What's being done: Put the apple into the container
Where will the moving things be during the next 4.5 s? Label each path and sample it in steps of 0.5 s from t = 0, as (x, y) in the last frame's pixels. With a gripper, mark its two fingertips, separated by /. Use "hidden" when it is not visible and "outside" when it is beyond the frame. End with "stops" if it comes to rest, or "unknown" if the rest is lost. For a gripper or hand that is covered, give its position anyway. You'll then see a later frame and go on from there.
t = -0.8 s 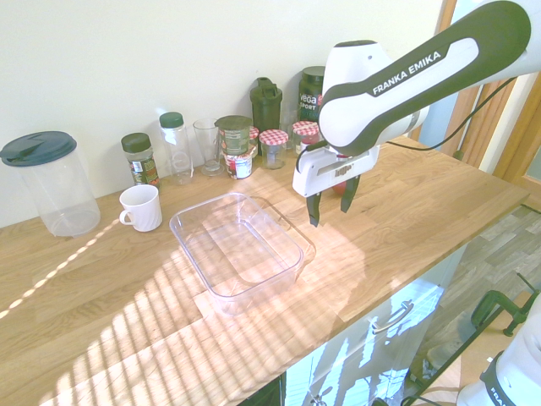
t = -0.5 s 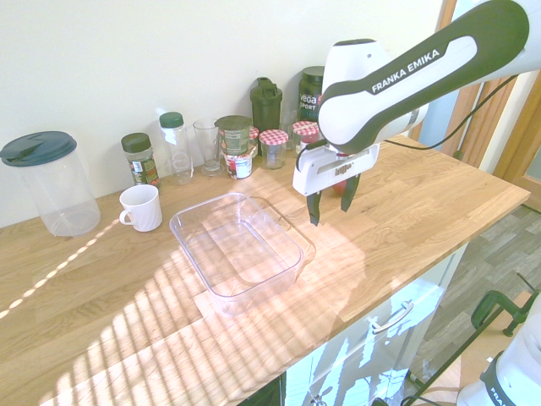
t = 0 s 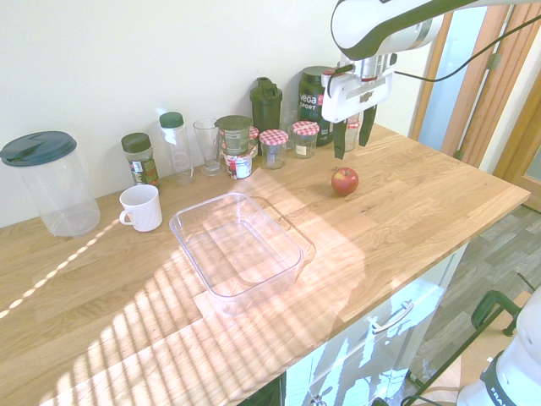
red apple: (345, 181) (345, 181) (345, 181) (344, 182) (342, 184) (323, 189) (287, 206) (251, 222) (237, 237) (237, 255)
robot gripper: (339, 158)/(363, 145) (339, 172)/(358, 158) (339, 185)/(353, 170) (335, 194)/(349, 177) (333, 197)/(346, 180) (314, 204)/(329, 186) (275, 223)/(296, 204) (236, 242)/(262, 221) (222, 257)/(250, 236) (216, 249)/(248, 227)

